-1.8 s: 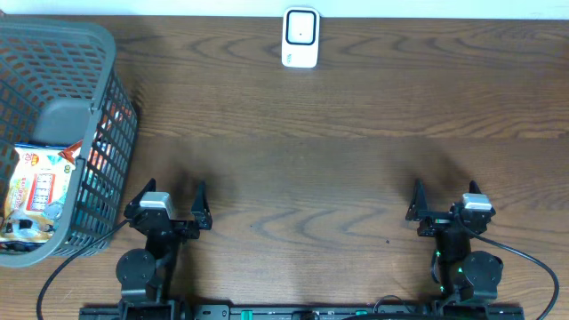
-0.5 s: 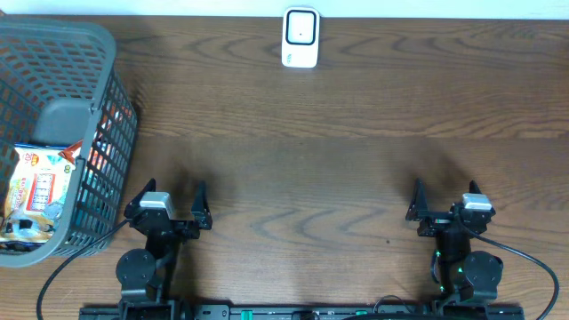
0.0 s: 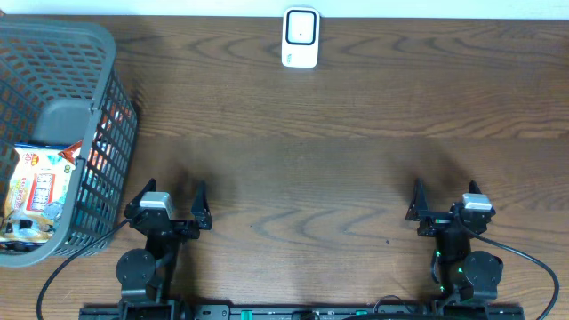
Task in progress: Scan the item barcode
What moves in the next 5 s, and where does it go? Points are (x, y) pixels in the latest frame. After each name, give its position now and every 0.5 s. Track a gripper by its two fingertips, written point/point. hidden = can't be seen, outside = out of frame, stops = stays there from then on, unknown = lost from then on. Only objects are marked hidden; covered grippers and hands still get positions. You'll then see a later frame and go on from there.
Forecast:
robot's left gripper: (156, 180)/(202, 183) (156, 180)/(202, 183) (156, 180)/(202, 183) (156, 180)/(202, 183) (156, 180)/(202, 183) (156, 180)/(202, 183) (155, 180)/(202, 183) (155, 180)/(202, 183) (156, 175)/(204, 181) (136, 141)/(191, 146) (131, 137)/(186, 138)

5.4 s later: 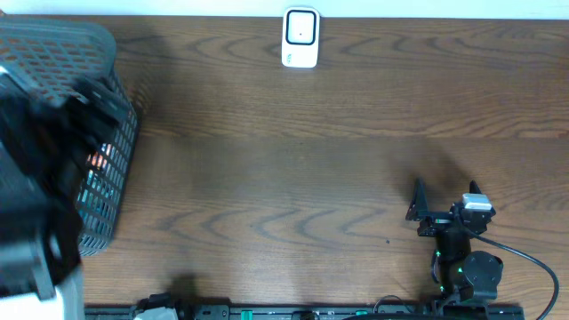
blue mouthwash bottle: hidden hidden hidden (78, 212) (78, 212) hidden hidden hidden hidden (53, 153) (129, 144)
robot's left gripper: (54, 118)/(96, 75) (42, 131)/(65, 77) (30, 214)/(13, 162) (44, 219)/(32, 174) (64, 234)/(56, 193) (78, 242)/(71, 205) (79, 237)/(70, 203) (78, 236)/(71, 209) (71, 228)/(64, 199) (48, 179)/(30, 144) (59, 125)/(40, 88)

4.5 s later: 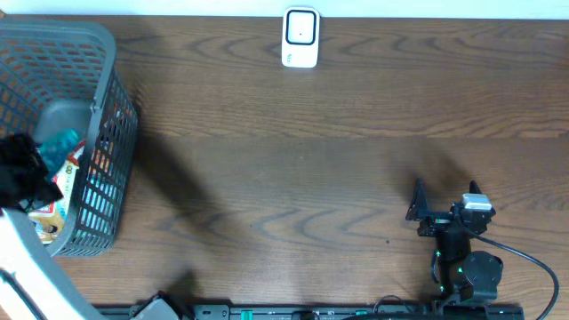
blue mouthwash bottle: (53, 153) (129, 144) (204, 135) (239, 148) (260, 161) (260, 157) (260, 156) stops
robot's left gripper: (48, 179)/(30, 144) (59, 125)/(40, 88) (188, 137)/(197, 103) (225, 158)/(248, 134) (239, 165)/(265, 149) (240, 161)/(265, 145) (239, 161)/(264, 146) (229, 157)/(263, 136) (230, 148)/(264, 126) (233, 144)/(266, 122) (235, 140)/(268, 117)

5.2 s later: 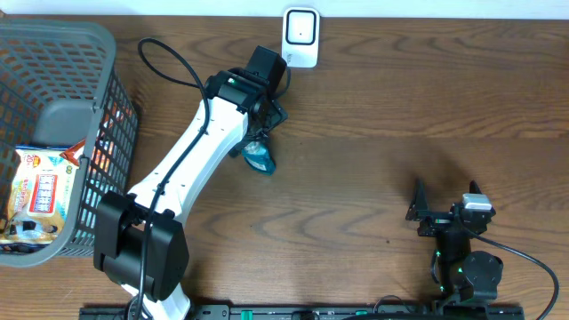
light teal wipes pack: (94, 188) (94, 188) (94, 188) (94, 188) (94, 188) (94, 188) (94, 188) (87, 185) (67, 178) (48, 172) (117, 94)
robot's left gripper: (235, 140)/(268, 117) (235, 141)/(268, 117) (230, 150)/(264, 127) (228, 149)/(265, 126) (138, 68)/(186, 35) (15, 165)/(28, 113) (70, 212)/(84, 173) (90, 221)/(105, 191) (97, 208)/(97, 206) (44, 162)/(45, 160) (102, 76)/(103, 73)

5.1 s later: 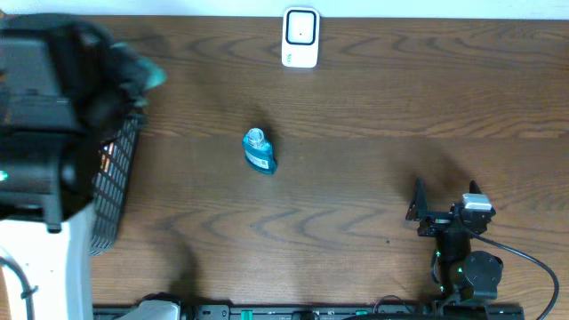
light teal wipes pack: (135, 75) (338, 110) (382, 130) (371, 153) (366, 158) (363, 160) (353, 163) stops
robot's left gripper: (148, 61)/(150, 59) (346, 97)/(348, 96) (402, 116)/(404, 115) (381, 150)/(383, 149) (391, 145)/(393, 144) (373, 157)/(387, 153) (323, 151)/(351, 145) (204, 66)/(259, 45) outside/(8, 110) (7, 199)/(44, 164) (26, 196)/(71, 180)

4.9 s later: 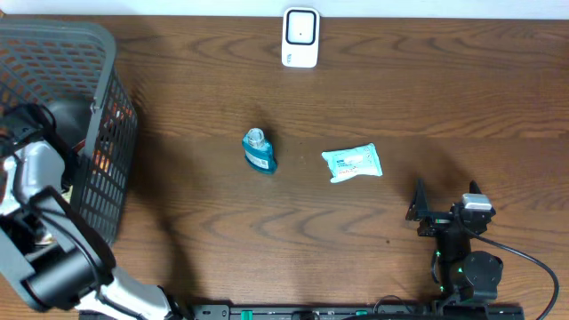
yellow printed snack bag: (41, 196) (41, 196) (41, 196) (42, 196) (43, 196) (26, 169) (61, 147) (177, 141) (293, 136) (326, 139) (322, 143)
robot's left gripper: (26, 197)/(71, 179) (56, 186)/(58, 186) (22, 147)/(24, 146) (13, 212)/(60, 188) (38, 219)/(82, 199) (56, 203)/(59, 202) outside (211, 72)/(214, 73) (344, 131)/(347, 132) (325, 146)/(332, 147) (319, 140)/(348, 143)

